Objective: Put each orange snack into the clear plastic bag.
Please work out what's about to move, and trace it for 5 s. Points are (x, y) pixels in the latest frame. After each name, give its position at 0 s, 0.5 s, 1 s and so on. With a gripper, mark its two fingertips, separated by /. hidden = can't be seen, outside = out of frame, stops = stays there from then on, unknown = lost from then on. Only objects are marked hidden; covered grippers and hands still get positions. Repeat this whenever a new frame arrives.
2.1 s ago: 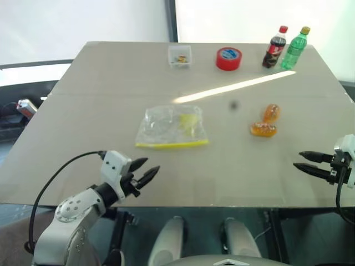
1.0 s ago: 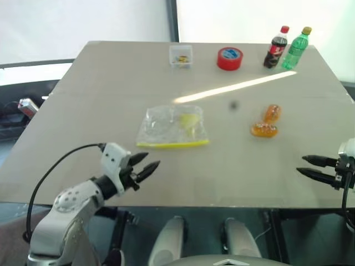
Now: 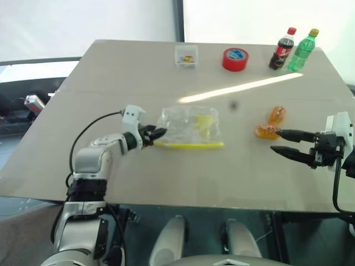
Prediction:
clear plastic zip bag: (189, 127) (199, 129) (208, 126) (201, 121) (197, 116) (197, 109) (193, 110) (195, 109) (197, 111) (198, 112) (192, 112)
orange wrapped snack: (268, 132) (268, 132) (266, 131) (264, 130) (264, 129) hidden hidden hidden (262, 129) stops
orange wrapped snack: (277, 116) (277, 116) (274, 115) (272, 113) (271, 113) (271, 113) (271, 113) (271, 113) (270, 113) stops
left gripper: (167, 130)/(155, 142) (170, 131)/(166, 146) (181, 123)/(178, 133) (179, 123)/(177, 131) (182, 120)/(182, 127) (172, 114)/(181, 128) (175, 119)/(179, 128) (181, 123)/(182, 125) (183, 125)/(184, 127) (184, 127)/(185, 129) (181, 125)/(183, 127)
right gripper: (276, 132)/(270, 147) (272, 130)/(266, 145) (232, 137)/(229, 150) (227, 131)/(227, 134) (222, 123)/(222, 126) (223, 117)/(223, 120) (220, 113)/(219, 120) (220, 113)/(216, 122) (214, 115)/(212, 123) (207, 111)/(205, 127) (207, 106)/(203, 129)

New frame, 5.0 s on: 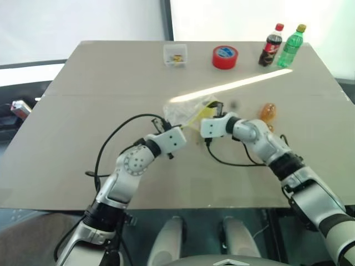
clear plastic zip bag: (192, 112) (191, 106) (191, 105) (194, 106) (198, 108) (200, 109) (197, 108) (198, 113) (203, 111) stops
orange wrapped snack: (261, 129) (261, 129) (258, 128) (246, 127) (227, 123) (220, 115) (206, 113) (205, 114) stops
orange wrapped snack: (268, 112) (268, 112) (267, 112) (268, 112) (269, 112) (269, 112) (269, 112) (267, 112) hidden (264, 114) (250, 118)
left gripper: (181, 125)/(183, 127) (178, 121)/(179, 122) (179, 121)/(180, 123) (181, 122)/(182, 123) (186, 123)/(187, 125) (192, 125)/(193, 127) (195, 126)/(196, 128) (196, 126)/(197, 128) (193, 126)/(195, 128) stops
right gripper: (207, 106)/(203, 129) (258, 108)/(242, 127) (270, 120)/(259, 134) (253, 125)/(247, 134) (234, 121)/(229, 130) (226, 114)/(220, 122) (211, 110)/(206, 120) (220, 108)/(212, 122) (251, 108)/(239, 122) (264, 105)/(254, 118) (253, 115)/(246, 124)

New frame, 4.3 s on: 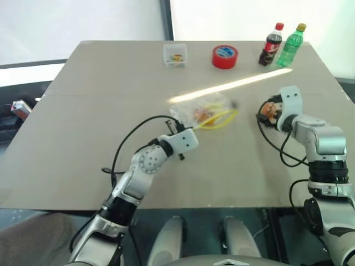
clear plastic zip bag: (203, 111) (203, 111) (202, 111) (202, 112) (202, 113) (201, 114) (201, 115) (200, 116) (199, 116) (217, 111) (228, 113)
orange wrapped snack: (205, 116) (205, 116) (204, 116) (205, 116) (203, 114) (200, 113) (199, 115) (198, 115) (198, 115) (221, 119) (230, 130)
orange wrapped snack: (270, 112) (256, 116) (242, 120) (227, 121) (218, 112) (211, 111) (209, 118) (209, 118) (208, 118) (228, 115) (235, 121)
left gripper: (192, 127)/(194, 129) (192, 127)/(194, 129) (192, 127)/(194, 129) (196, 128)/(197, 130) (203, 130)/(203, 132) (204, 130)/(205, 132) (204, 130)/(205, 132) (204, 130)/(204, 132) (203, 129)/(204, 131) (206, 111)/(207, 114) (208, 99)/(210, 102)
right gripper: (268, 101)/(257, 116) (257, 111)/(249, 122) (247, 121)/(241, 128) (234, 124)/(229, 129) (226, 114)/(221, 118) (223, 111)/(218, 117) (224, 117)/(216, 127) (224, 113)/(220, 120) (225, 109)/(225, 112) (242, 87)/(240, 96) (255, 73)/(248, 96)

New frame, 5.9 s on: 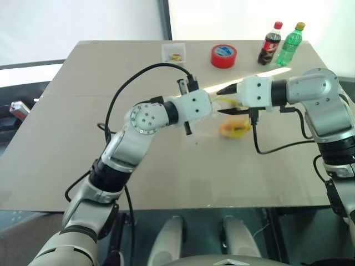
right gripper: (216, 94)/(217, 111) (217, 99)/(218, 106) (216, 98)/(216, 104) (215, 98)/(215, 103) (217, 97)/(217, 100) (215, 98)/(215, 101) (212, 100)/(212, 104) stops

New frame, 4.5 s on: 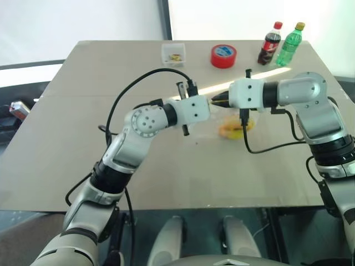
orange wrapped snack: (236, 124) (236, 124) (236, 124) (236, 123) (236, 121) (236, 119) (235, 116) stops
right gripper: (211, 99)/(211, 103) (212, 100)/(212, 103) (212, 100)/(212, 104) (212, 100)/(212, 104) (214, 99)/(214, 103) (218, 98)/(218, 101) (246, 93)/(245, 97) (243, 93)/(242, 97) (228, 95)/(227, 99) (223, 96)/(224, 100) (224, 94)/(225, 99)

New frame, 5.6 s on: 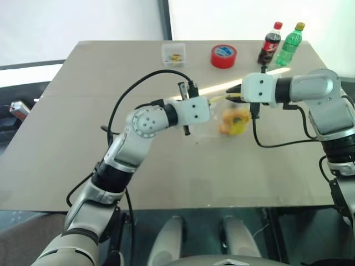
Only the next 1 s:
clear plastic zip bag: (225, 115) (226, 115) (226, 105)
orange wrapped snack: (230, 129) (231, 129) (233, 118)
orange wrapped snack: (235, 116) (236, 116) (239, 107)
left gripper: (208, 101)/(209, 104) (208, 101)/(209, 104) (206, 89)/(207, 91)
right gripper: (226, 92)/(226, 98) (229, 92)/(229, 97) (243, 84)/(243, 87)

